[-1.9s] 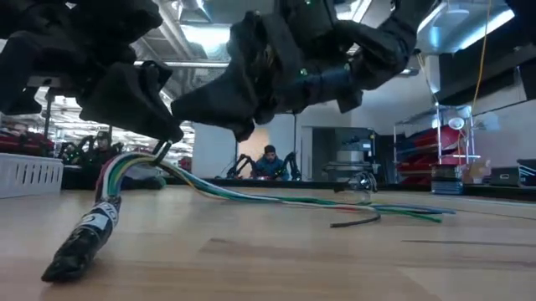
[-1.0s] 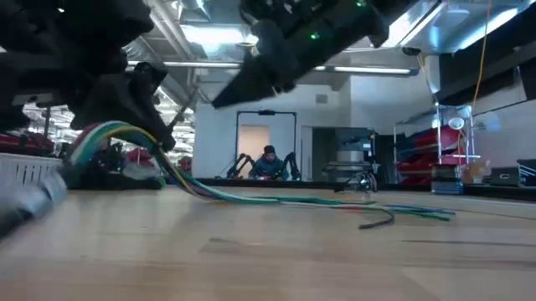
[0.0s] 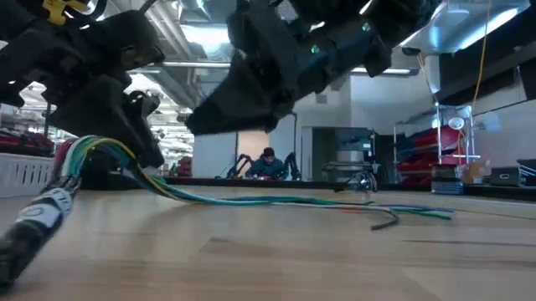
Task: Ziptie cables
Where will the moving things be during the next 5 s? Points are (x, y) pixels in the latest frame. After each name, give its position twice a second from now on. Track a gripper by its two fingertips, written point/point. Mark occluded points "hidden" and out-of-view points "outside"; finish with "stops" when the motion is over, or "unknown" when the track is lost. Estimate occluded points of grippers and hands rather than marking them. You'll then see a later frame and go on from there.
multicolored cable bundle: (184, 196) (186, 195) (186, 193) (185, 186) (186, 191) (190, 192) (226, 196) (234, 197) stops
black zip tie: (151, 159) (150, 159) (150, 160) (147, 145) (146, 151) (154, 150) (170, 178) (173, 184) (174, 184) (175, 183) (182, 174)
left gripper: (153, 167)/(162, 162) (152, 167)/(162, 162) (152, 163)/(162, 158) (150, 147)/(159, 142) (150, 155)/(160, 149) (158, 156)/(167, 150) (151, 150)/(158, 145) (133, 124)/(140, 120) (144, 142)/(155, 134) (162, 171)/(179, 159) (182, 185)/(198, 172)
right gripper: (186, 124)/(193, 134) (165, 136)/(171, 144) (152, 155)/(157, 163) (158, 167)/(163, 174) (192, 188)/(197, 195) (134, 114)/(139, 123) (138, 159)/(143, 167) (171, 125)/(176, 131) (195, 130)/(200, 137) (216, 152)/(221, 159) (232, 169)/(238, 177)

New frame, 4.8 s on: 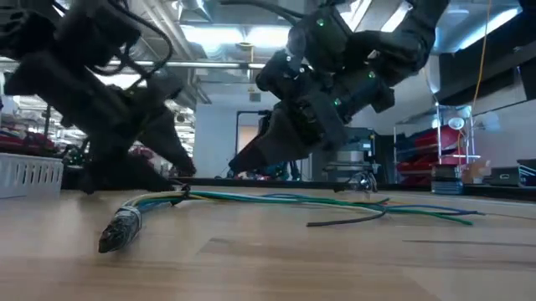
multicolored cable bundle: (234, 197) (234, 197) (233, 197) (229, 197) (225, 195) (222, 194) stops
black zip tie: (176, 183) (190, 162) (199, 146) (200, 142) (200, 143) (199, 144) (194, 153) (187, 166) (181, 180) (175, 182) (170, 182)
left gripper: (173, 189)/(193, 174) (195, 179)/(206, 170) (209, 160)/(216, 153) (211, 148)/(219, 142) (210, 146)/(217, 139) (209, 143)/(216, 137) (201, 155)/(209, 148) (191, 173)/(199, 166) (180, 190)/(189, 184) (173, 196)/(181, 190) (168, 199)/(174, 193)
right gripper: (229, 165)/(234, 173) (237, 175)/(244, 183) (220, 171)/(227, 179) (199, 166)/(204, 174) (186, 168)/(191, 175) (173, 169)/(178, 176) (171, 169)/(176, 176) (171, 167)/(176, 174) (172, 166)/(177, 173) (194, 167)/(199, 174) (222, 169)/(227, 175)

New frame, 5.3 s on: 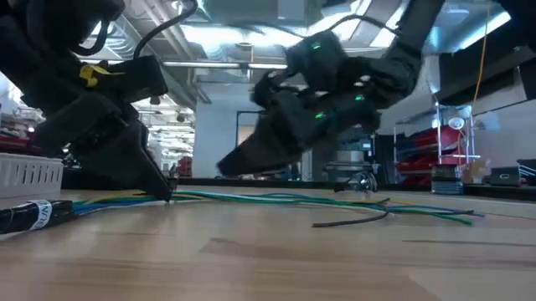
multicolored cable bundle: (219, 196) (219, 196) (219, 196) (219, 196) (219, 196) (218, 196) (218, 196) (213, 188) (209, 181) stops
black zip tie: (168, 182) (168, 182) (167, 182) (167, 181) (166, 179) (164, 177) (164, 176) (158, 164) (152, 150) (158, 140) (166, 135)
left gripper: (166, 201)/(172, 195) (166, 201)/(172, 195) (167, 201)/(173, 195) (166, 199)/(172, 194) (165, 197)/(171, 192) (157, 197)/(164, 191) (156, 199)/(164, 192) (148, 178)/(156, 172) (142, 161)/(148, 156) (153, 155)/(160, 150) (168, 154)/(175, 149)
right gripper: (217, 166)/(224, 175) (186, 164)/(191, 175) (167, 173)/(174, 185) (163, 172)/(170, 184) (159, 171)/(167, 183) (157, 171)/(163, 181) (155, 169)/(162, 179) (151, 160)/(157, 168) (150, 150)/(155, 156) (158, 139)/(163, 145) (165, 132)/(170, 139)

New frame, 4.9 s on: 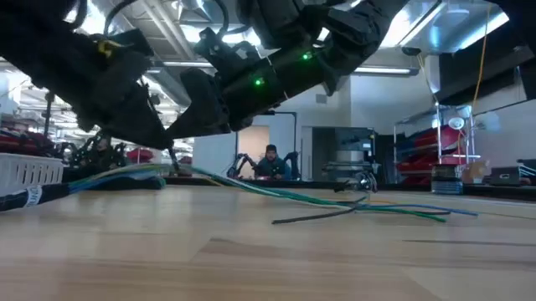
multicolored cable bundle: (206, 175) (201, 194) (201, 191) (201, 182) (201, 181) (201, 181) (200, 186) (198, 191) (195, 194) stops
black zip tie: (163, 134) (175, 136) (187, 123) (185, 113) (186, 111) (184, 110) (176, 117) (159, 127) (153, 131) (169, 125) (186, 117)
left gripper: (165, 150)/(173, 145) (175, 167)/(183, 161) (174, 165)/(180, 160) (180, 152)/(186, 147) (181, 150)/(187, 145) (181, 148)/(187, 143) (175, 145)/(181, 140) (157, 135)/(163, 130) (150, 114)/(155, 109) (155, 123)/(160, 117) (154, 155)/(160, 147)
right gripper: (165, 132)/(170, 139) (171, 130)/(176, 136) (195, 124)/(201, 131) (191, 145)/(198, 153) (184, 151)/(189, 159) (176, 157)/(181, 164) (169, 163)/(175, 171) (164, 174)/(171, 182) (163, 185)/(170, 193) stops

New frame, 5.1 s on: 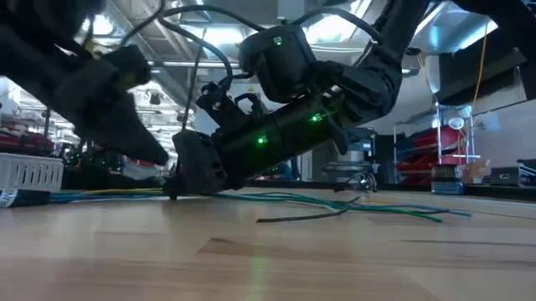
black zip tie: (186, 117) (184, 121) (172, 142) (182, 132) (193, 123) (204, 113) (204, 112) (202, 109) (197, 102) (203, 102) (203, 100)
left gripper: (162, 165)/(169, 158) (175, 169)/(181, 163) (171, 147)/(176, 141) (167, 161)/(172, 155) (162, 174)/(168, 168) (158, 188)/(164, 181) (162, 183)/(168, 177) (165, 178)/(171, 173) (165, 175)/(171, 170) (171, 177)/(177, 172) (180, 187)/(186, 180)
right gripper: (163, 186)/(170, 195) (164, 186)/(171, 195) (168, 186)/(175, 195) (172, 177)/(178, 184) (176, 167)/(181, 174) (179, 157)/(184, 163) (179, 169)/(184, 175) (179, 170)/(184, 177) (182, 140)/(187, 145) (189, 140)/(193, 147) (191, 140)/(195, 147)

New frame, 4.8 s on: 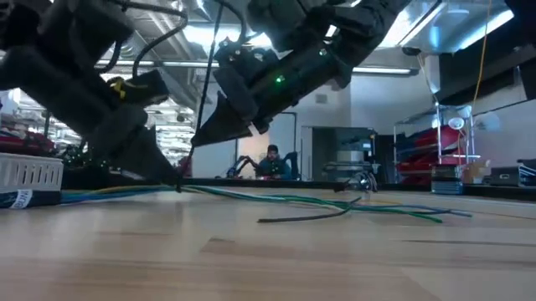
black zip tie: (203, 100) (203, 100) (202, 125) (211, 152) (218, 149) (218, 145) (214, 133) (214, 131) (214, 133) (215, 135) (223, 139)
left gripper: (177, 186)/(183, 179) (185, 188)/(192, 181) (184, 188)/(191, 181) (184, 189)/(191, 182) (183, 189)/(190, 182) (183, 189)/(190, 182) (183, 189)/(190, 182) (183, 191)/(189, 185) (182, 194)/(188, 187) stops
right gripper: (191, 140)/(195, 147) (192, 140)/(196, 147) (195, 141)/(199, 148) (237, 144)/(242, 149) (212, 161)/(218, 167) (185, 165)/(190, 171) (186, 164)/(192, 171) (193, 156)/(198, 163) (201, 147)/(206, 153) (212, 138)/(217, 144) (235, 132)/(241, 139)

